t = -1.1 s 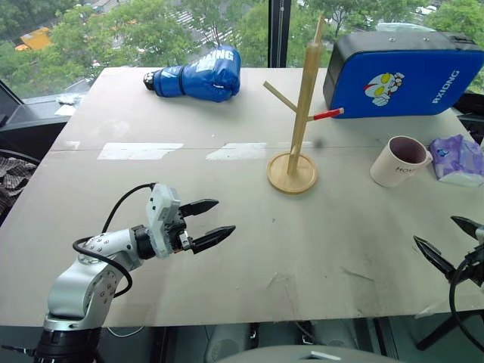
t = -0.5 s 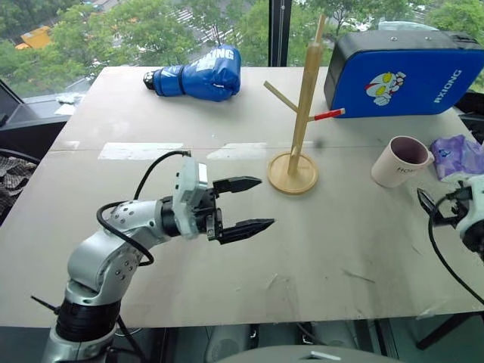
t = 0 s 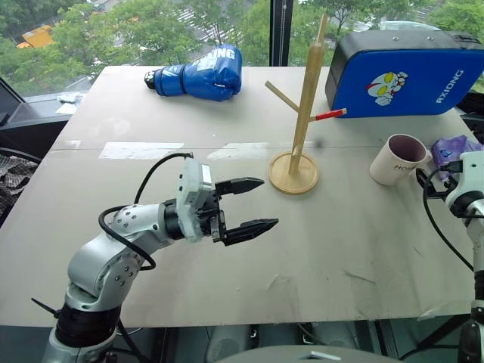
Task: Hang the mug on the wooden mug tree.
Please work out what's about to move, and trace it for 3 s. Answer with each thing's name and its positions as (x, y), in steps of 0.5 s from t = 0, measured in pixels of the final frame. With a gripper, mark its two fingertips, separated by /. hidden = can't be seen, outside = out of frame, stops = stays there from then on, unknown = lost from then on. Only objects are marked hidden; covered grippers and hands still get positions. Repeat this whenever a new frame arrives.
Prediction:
pale pink mug: (399, 161) (395, 154) (389, 146) (383, 137) (359, 134) (337, 137) (322, 136)
left gripper: (265, 181)/(278, 220) (252, 180)/(267, 218) (238, 178)/(255, 216) (225, 176)/(242, 215) (220, 178)/(238, 217) (210, 182)/(230, 221) (206, 188)/(225, 225)
right gripper: (417, 169)/(448, 164) (412, 160)/(434, 150) (404, 151)/(418, 134) (396, 141)/(403, 118) (376, 133)/(384, 107) (360, 129)/(369, 104) (363, 133)/(372, 108)

